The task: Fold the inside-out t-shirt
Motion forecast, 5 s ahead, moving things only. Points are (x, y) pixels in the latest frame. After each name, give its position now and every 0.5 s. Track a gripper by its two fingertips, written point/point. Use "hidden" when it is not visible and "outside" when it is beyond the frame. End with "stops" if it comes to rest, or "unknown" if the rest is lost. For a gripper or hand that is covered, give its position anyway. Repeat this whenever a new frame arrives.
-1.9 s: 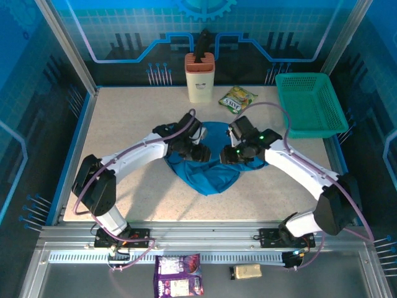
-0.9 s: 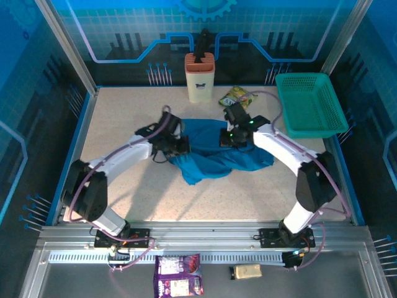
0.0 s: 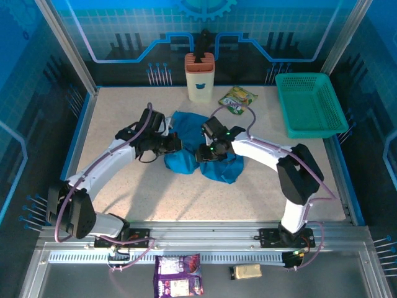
blue t-shirt: (202, 148) (200, 148) (202, 143) (205, 152) (204, 152) (202, 152) (214, 152) (217, 153) (217, 153) (217, 149) (219, 136)
robot's left gripper: (181, 147)/(181, 147) (166, 152)/(166, 152) (160, 146)/(160, 146) (168, 166)/(168, 166) (168, 161)/(169, 161) (165, 161)/(171, 158) (170, 163)/(178, 159) (176, 166)/(181, 165) (176, 169)/(181, 168) (178, 169)/(180, 168) (150, 133)/(150, 133)
robot's right gripper: (200, 159)/(209, 158) (202, 153)/(202, 153) (258, 128)/(258, 128) (226, 152)/(234, 150) (180, 182)/(191, 177) (196, 169)/(196, 169) (276, 152)/(276, 153) (281, 154)/(281, 154) (280, 154)/(280, 154) (281, 148)/(282, 148) (294, 124)/(294, 124)

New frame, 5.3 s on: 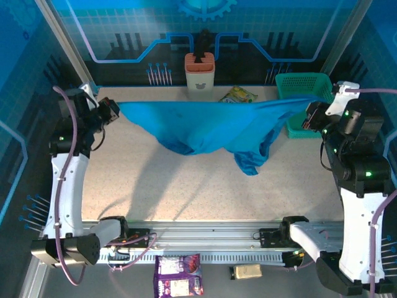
blue t-shirt: (220, 127) (208, 146) (212, 152) (212, 152) (213, 153) (213, 153) (213, 153) (213, 153) (213, 153) (214, 154) (210, 157)
robot's left gripper: (115, 106)/(115, 105) (144, 119)/(146, 118) (155, 136)/(161, 132) (163, 138)/(167, 136) (163, 152)/(169, 148) (159, 143)/(163, 142) (154, 148)/(161, 146) (158, 142)/(162, 141) (162, 144)/(162, 144) (157, 162)/(157, 162) (157, 182)/(163, 178)
robot's right gripper: (314, 101)/(314, 101) (283, 126)/(283, 126) (282, 132)/(282, 133) (282, 132)/(282, 132) (280, 131)/(280, 131) (281, 130)/(281, 130) (280, 130)/(280, 130) (279, 131)/(279, 131) (279, 131)/(279, 131) (279, 133)/(279, 133) (278, 136)/(278, 136)

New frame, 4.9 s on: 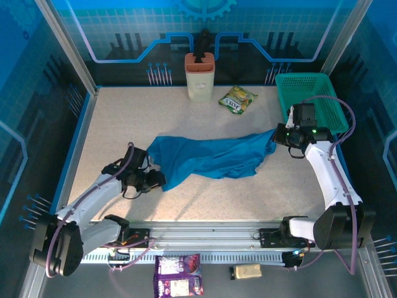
blue t-shirt: (210, 157) (210, 157) (210, 157) (210, 157) (210, 157) (210, 157) (210, 157) (210, 157) (211, 157) (208, 137) (210, 151)
robot's left gripper: (158, 186)/(164, 183) (156, 171)/(162, 166) (161, 168)/(166, 162) (165, 157)/(170, 153) (160, 164)/(168, 160) (166, 165)/(172, 162) (160, 167)/(169, 164) (165, 166)/(171, 164) (169, 164)/(169, 164) (126, 109)/(126, 109) (135, 128)/(135, 128)
robot's right gripper: (278, 136)/(278, 136) (277, 135)/(277, 135) (277, 136)/(277, 136) (275, 134)/(275, 134) (275, 134)/(275, 134) (276, 134)/(276, 134) (275, 135)/(276, 135) (275, 135)/(275, 135) (276, 135)/(276, 135) (300, 116)/(300, 116) (277, 127)/(277, 127)

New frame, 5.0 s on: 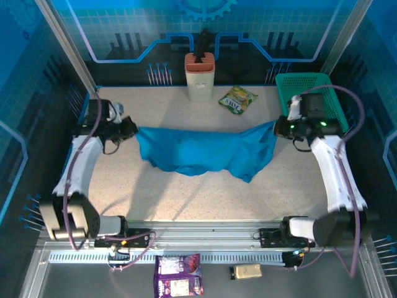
blue t-shirt: (210, 151) (205, 161) (205, 161) (205, 161) (205, 161) (204, 145) (209, 105) (205, 90) (202, 98) (220, 107) (203, 133)
robot's left gripper: (136, 130)/(136, 130) (145, 151)/(146, 151) (145, 151)/(146, 150) (145, 150)/(146, 150) (145, 150)/(145, 150) (143, 134)/(143, 134) (115, 59)/(115, 58) (90, 18)/(90, 18) (111, 60)/(111, 60) (84, 66)/(85, 66) (114, 65)/(115, 65)
robot's right gripper: (276, 128)/(276, 128) (259, 150)/(266, 150) (243, 155)/(251, 155) (242, 161)/(250, 156) (246, 162)/(251, 157) (254, 141)/(254, 141) (292, 56)/(292, 56) (297, 56)/(297, 56) (321, 53)/(321, 53) (361, 69)/(361, 69) (283, 58)/(283, 58)

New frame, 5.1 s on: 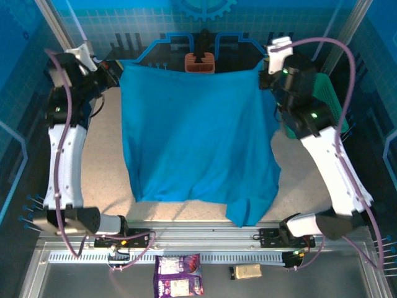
blue t-shirt: (200, 138) (189, 40) (196, 97) (201, 142) (201, 144) stops
robot's left gripper: (119, 64)/(119, 64) (90, 5)/(90, 5) (131, 146)/(132, 146) (138, 176)/(138, 176) (132, 179)/(135, 174) (155, 165)/(159, 162) (144, 176)/(147, 172) (142, 171)/(145, 167) (158, 175)/(162, 171) (141, 177)/(145, 173) (142, 176)/(145, 171)
robot's right gripper: (270, 59)/(270, 59) (274, 14)/(274, 14) (239, 134)/(239, 134) (236, 174)/(236, 174) (239, 190)/(247, 189) (238, 171)/(249, 173) (240, 166)/(252, 175) (242, 170)/(258, 180) (251, 156)/(268, 164) (235, 140)/(247, 147) (251, 146)/(268, 152)

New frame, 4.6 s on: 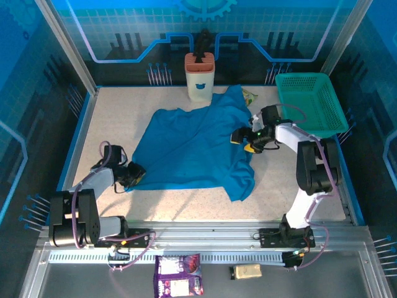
blue t-shirt: (199, 146) (202, 147) (204, 147) (205, 148) (203, 146) (203, 145) (205, 147) (207, 148) (206, 149) (205, 149) (209, 148)
robot's left gripper: (141, 177)/(144, 173) (144, 174)/(147, 169) (179, 168)/(181, 167) (223, 192)/(231, 192) (207, 177)/(215, 177) (206, 173)/(214, 172) (205, 175)/(214, 174) (186, 164)/(194, 161) (172, 162)/(181, 159) (157, 177)/(165, 173) (155, 174)/(163, 167)
robot's right gripper: (232, 142)/(244, 149) (255, 145)/(272, 150) (253, 174)/(266, 178) (257, 188)/(261, 190) (233, 162)/(234, 162) (230, 151)/(238, 153) (228, 160)/(234, 161) (260, 168)/(260, 168) (266, 175)/(279, 179) (242, 153)/(255, 161) (252, 142)/(264, 152)

